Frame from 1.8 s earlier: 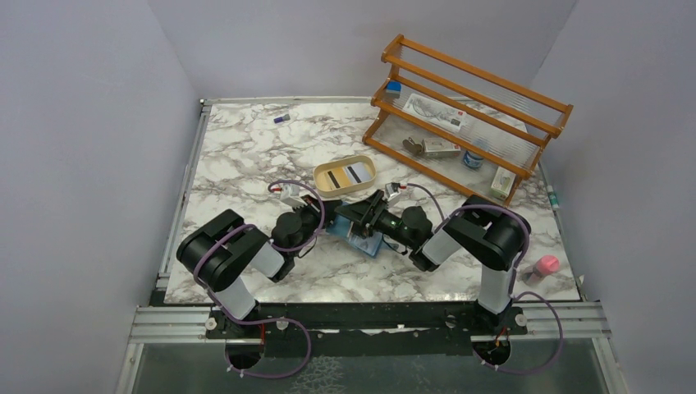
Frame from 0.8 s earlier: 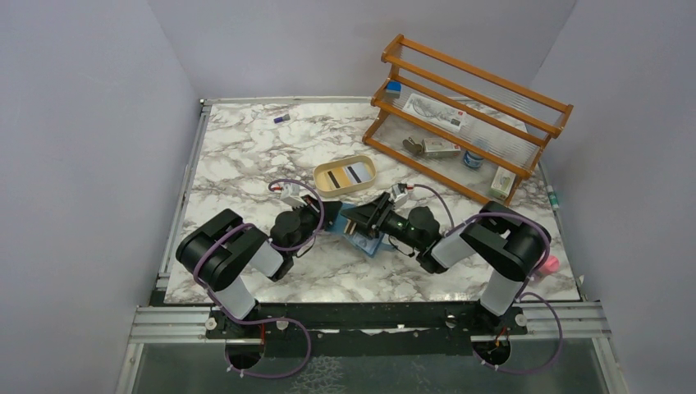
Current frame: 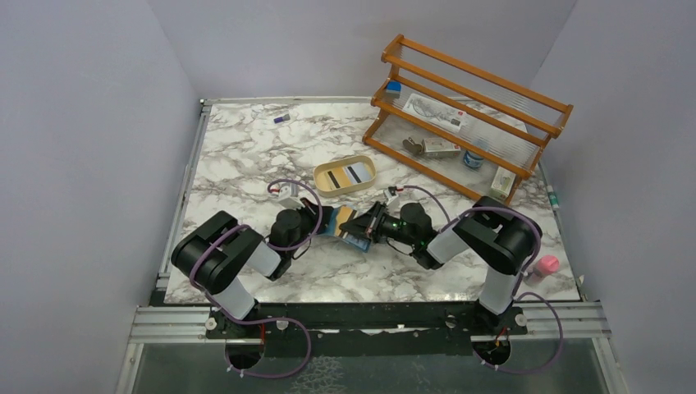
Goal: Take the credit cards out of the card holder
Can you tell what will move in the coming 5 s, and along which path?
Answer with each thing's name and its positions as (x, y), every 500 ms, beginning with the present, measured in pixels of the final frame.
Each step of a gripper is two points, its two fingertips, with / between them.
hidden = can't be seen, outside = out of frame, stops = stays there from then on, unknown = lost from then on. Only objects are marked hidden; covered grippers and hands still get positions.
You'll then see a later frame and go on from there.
blue card holder: (347, 230) (341, 237) (337, 241) (334, 245) (333, 246) (333, 246) (333, 247) (338, 244) (344, 239) (348, 234) (350, 232)
gold credit card with black stripe: (344, 222) (342, 186) (338, 173) (333, 174) (330, 176) stops
robot's left gripper: (332, 207)/(332, 207) (325, 206)/(325, 206) (317, 216)/(317, 216) (314, 218)/(314, 218) (313, 219)/(313, 219) (313, 219)/(313, 219) (312, 221)/(312, 221) (317, 218)/(317, 218) (317, 215)/(317, 215) stops
robot's right gripper: (340, 226)/(340, 226) (342, 206)/(342, 206) (337, 176)/(337, 176) (329, 170)/(329, 170) (332, 184)/(332, 184) (328, 188)/(336, 185) (331, 166)/(345, 162) (365, 173)/(381, 168) (380, 226)/(396, 223) (370, 229)/(388, 224) (371, 233)/(393, 229)

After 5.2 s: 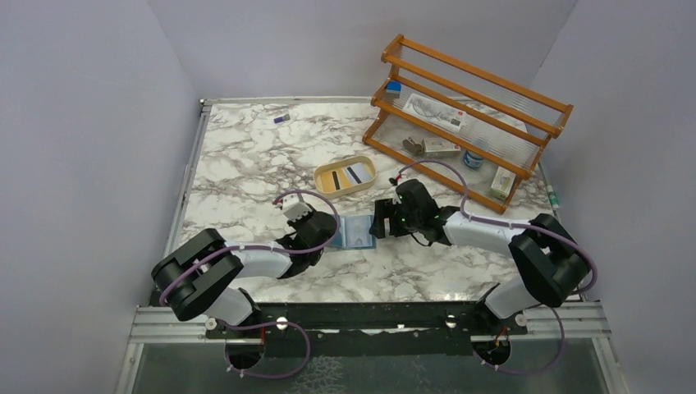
robot's right gripper: (371, 230)/(392, 227) (368, 217)/(381, 213) (363, 233)/(373, 230) (362, 233)/(372, 231) (359, 231)/(369, 229) (356, 231)/(365, 229) (351, 237)/(363, 234) (358, 233)/(374, 231) (357, 234)/(372, 231) (358, 231)/(364, 229) (359, 228)/(375, 226)

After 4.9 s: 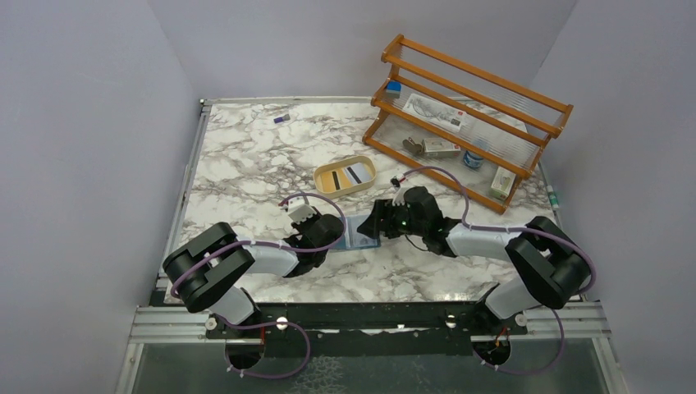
robot's left gripper: (323, 216)/(323, 216) (323, 217)/(323, 217) (323, 217)/(323, 217) (324, 219)/(324, 219) (325, 219)/(325, 219) (325, 219)/(325, 219) (326, 220)/(326, 220) (323, 223)/(335, 216) (328, 227)/(345, 218) (340, 251)/(351, 248) (337, 249)/(342, 247)
robot's right gripper: (359, 229)/(375, 226) (358, 230)/(373, 228) (356, 232)/(368, 231) (350, 234)/(361, 231) (346, 236)/(354, 234) (343, 235)/(348, 233) (344, 240)/(349, 239) (347, 239)/(355, 236) (350, 243)/(358, 240) stops

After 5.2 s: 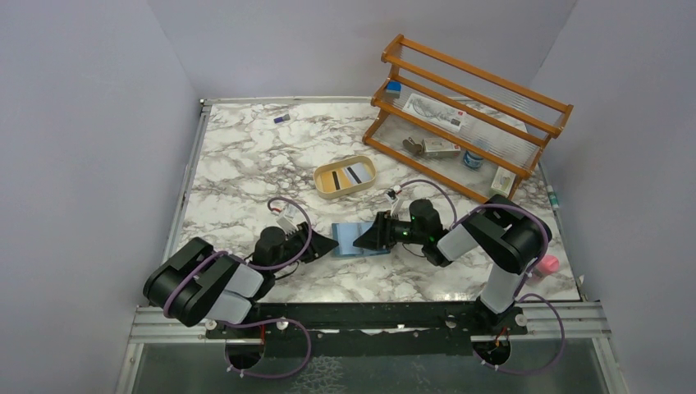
blue card holder: (360, 238) (361, 239) (362, 238) (362, 237) (361, 237) (360, 237) (360, 237) (360, 237) (360, 231) (359, 214) (352, 228)
robot's left gripper: (334, 243)/(338, 242) (336, 245)/(337, 244) (338, 246)/(342, 244) (330, 234)/(336, 232) (334, 235)/(342, 233) (341, 243)/(346, 241) (341, 245)/(343, 243) (341, 244)/(343, 243) (341, 242)/(341, 242) (347, 207)/(347, 207) (334, 226)/(334, 226)

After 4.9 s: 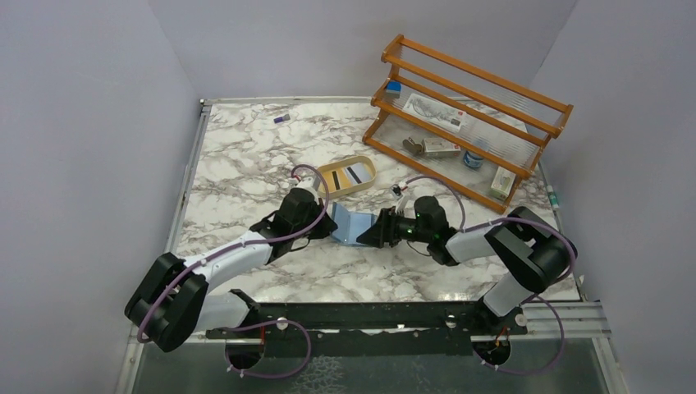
robot's right gripper: (357, 239)/(366, 236) (353, 233)/(359, 233) (352, 235)/(356, 236) (350, 234)/(354, 235) (350, 235)/(354, 235) (349, 234)/(354, 235) (349, 234)/(354, 235) (353, 236)/(358, 237) (354, 235)/(358, 237) (347, 230)/(351, 232) (344, 230)/(348, 232)

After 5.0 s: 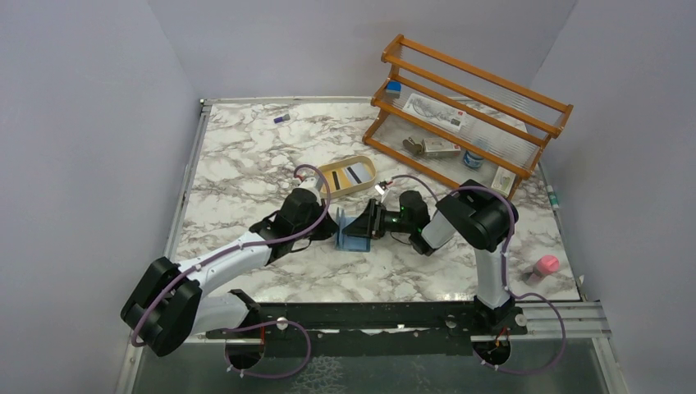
robot's right gripper: (344, 230)/(348, 232) (342, 230)/(347, 232) (349, 233)/(356, 234) (349, 218)/(360, 217) (343, 224)/(352, 222) (336, 226)/(342, 224) (335, 230)/(338, 229) (345, 232)/(348, 231) (338, 217)/(352, 210) (336, 234)/(350, 225) (330, 235)/(344, 225)

